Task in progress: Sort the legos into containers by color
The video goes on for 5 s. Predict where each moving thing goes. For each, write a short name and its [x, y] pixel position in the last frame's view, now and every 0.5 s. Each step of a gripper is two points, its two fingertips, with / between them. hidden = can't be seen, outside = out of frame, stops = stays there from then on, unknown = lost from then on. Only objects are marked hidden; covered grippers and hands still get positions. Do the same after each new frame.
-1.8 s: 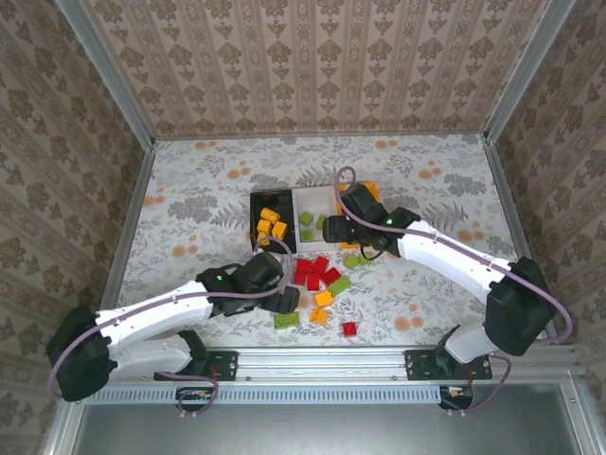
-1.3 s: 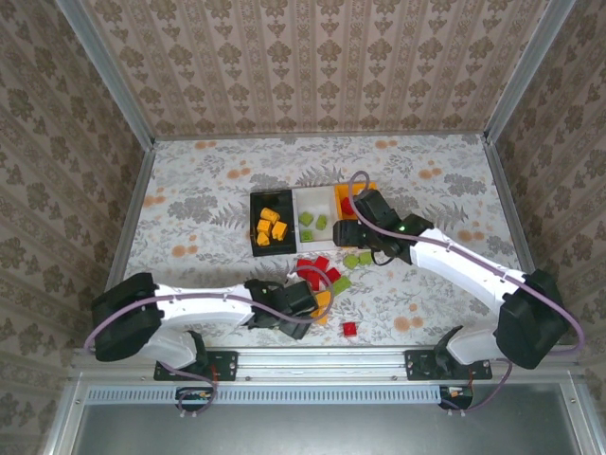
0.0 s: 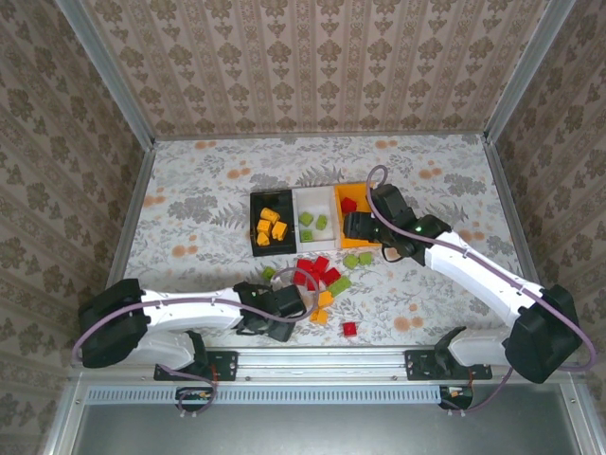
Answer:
orange lego brick: [324, 299] [324, 299] [324, 299] [324, 299] hidden hidden hidden hidden hidden [278, 225] [281, 226]
robot's left gripper: [265, 319]/[284, 327] [271, 316]/[281, 321] [301, 231]/[311, 233] [310, 212]/[328, 216] [298, 211]/[331, 219] [253, 255]/[286, 258] [239, 263]/[273, 263] [234, 265]/[268, 264] [226, 277]/[260, 274] [232, 283]/[265, 282] [254, 272]/[279, 275]
robot's right gripper: [350, 223]/[375, 225] [352, 222]/[377, 224] [361, 230]/[385, 232] [364, 237]/[389, 240] [345, 259]/[370, 257] [318, 301]/[340, 290] [317, 299]/[334, 289] [316, 289]/[327, 283] [270, 221]/[282, 217] [256, 209]/[278, 204] [291, 209]/[315, 206]

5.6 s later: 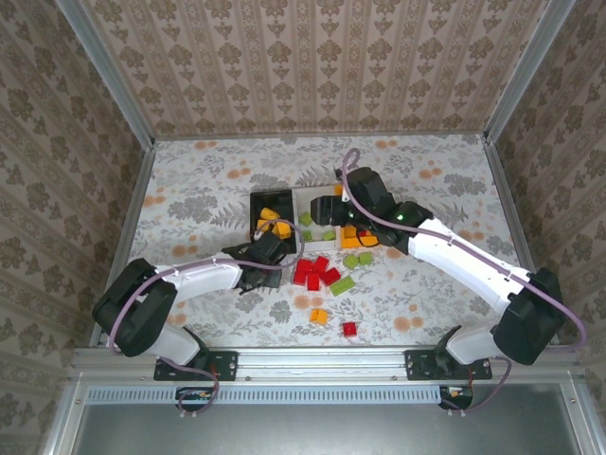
small green lego brick: [365, 258] [365, 258] hidden hidden hidden hidden hidden [316, 226] stops
robot's left gripper: [263, 272]/[273, 274] [303, 231]/[313, 233] [318, 214]/[329, 216] [311, 208]/[342, 215] [286, 247]/[319, 255] [257, 268]/[290, 270] [243, 273]/[275, 270] [245, 278]/[276, 276] stops
robot's right gripper: [315, 206]/[340, 204] [347, 224]/[372, 225] [363, 247]/[387, 250] [362, 256]/[384, 258] [358, 255]/[377, 257] [365, 253]/[374, 254] [326, 207]/[335, 206] [308, 213]/[326, 212] [325, 243]/[349, 239] [341, 327]/[364, 316] [341, 336]/[363, 323]

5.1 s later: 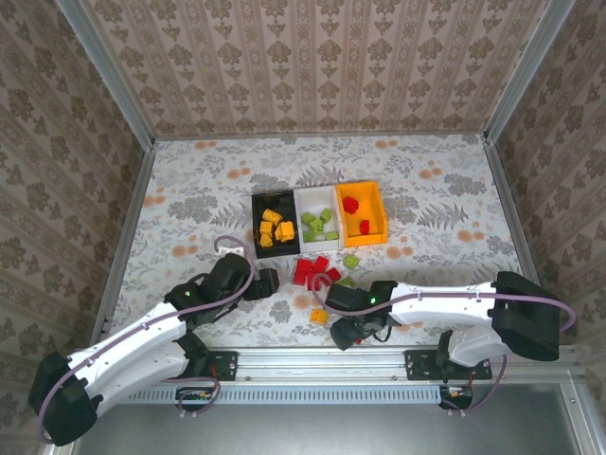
small red lego brick: [356, 338] hidden hidden hidden hidden hidden hidden hidden hidden [357, 223] [357, 223]
robot's left gripper: [241, 280]/[272, 276] [239, 280]/[270, 276] [240, 280]/[270, 276] [240, 280]/[271, 276] [242, 279]/[273, 274] [281, 265]/[307, 268] [292, 272]/[317, 280] [282, 275]/[306, 282] [290, 275]/[313, 284] [296, 281]/[309, 287] [292, 283]/[309, 292]
robot's right gripper: [342, 338]/[363, 324] [349, 338]/[361, 330] [345, 292]/[356, 287] [355, 211]/[366, 212] [347, 208]/[368, 210] [356, 224]/[378, 227] [358, 224]/[381, 227] [359, 223]/[382, 226] [360, 221]/[383, 225] [366, 217]/[389, 221] [369, 215]/[392, 220]

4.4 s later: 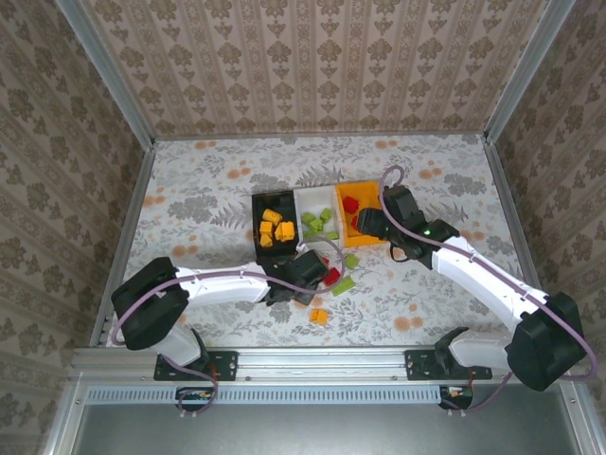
robot's left gripper: [295, 280]/[308, 287] [293, 283]/[308, 291] [299, 284]/[307, 289] [336, 216]/[346, 219] [353, 205]/[371, 209] [326, 194]/[358, 201] [270, 258]/[301, 263] [249, 268]/[281, 269] [245, 269]/[277, 268] [243, 272]/[275, 271] [235, 272]/[267, 270]
robot's right gripper: [365, 218]/[388, 222] [368, 216]/[391, 220] [374, 215]/[398, 220] [385, 222]/[408, 229] [388, 222]/[411, 230] [359, 244]/[383, 245] [326, 278]/[348, 269] [319, 277]/[341, 267] [322, 278]/[337, 271] [340, 227]/[356, 224] [352, 199]/[375, 200]

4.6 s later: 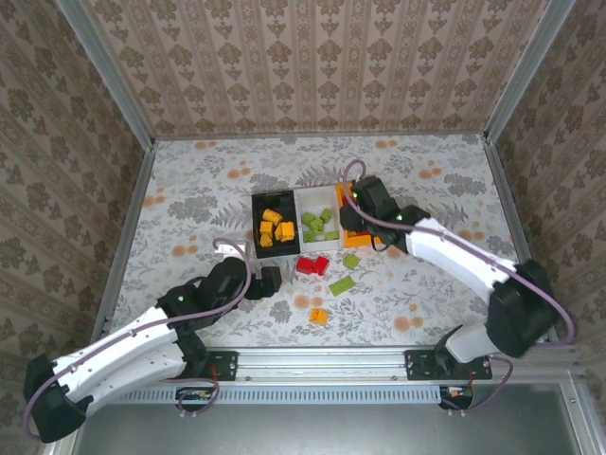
robot's left gripper: [242, 271]/[275, 271] [234, 273]/[266, 270] [228, 275]/[259, 270] [227, 276]/[259, 270] stops
robot's right gripper: [346, 214]/[362, 213] [350, 196]/[373, 198] [324, 252]/[347, 246] [315, 269]/[335, 259] [307, 266]/[324, 255] [303, 272]/[320, 260] [310, 268]/[327, 259] [318, 273]/[337, 263] [319, 273]/[336, 264] [328, 247]/[342, 241] [356, 207]/[373, 208]

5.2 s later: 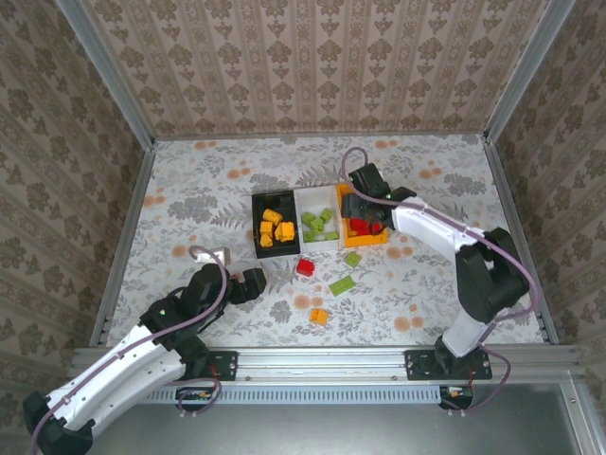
small green lego brick: [353, 259] hidden hidden hidden hidden [315, 222] [315, 222] [315, 222] [315, 222] hidden hidden
robot's left gripper: [229, 280]/[259, 273] [229, 280]/[259, 273] [227, 281]/[257, 274] [226, 281]/[256, 275] [226, 282]/[256, 275] [233, 282]/[266, 279] [279, 267]/[309, 274] [291, 264]/[312, 270] [299, 265]/[312, 269] [343, 211]/[356, 215] [340, 202]/[367, 209]
robot's right gripper: [349, 207]/[374, 208] [354, 260]/[381, 261] [346, 258]/[369, 260] [361, 256]/[371, 257] [328, 225]/[339, 223] [311, 212]/[335, 210] [353, 218]/[379, 221] [375, 208]/[401, 215] [382, 209]/[407, 217] [387, 216]/[412, 226] [386, 223]/[411, 232]

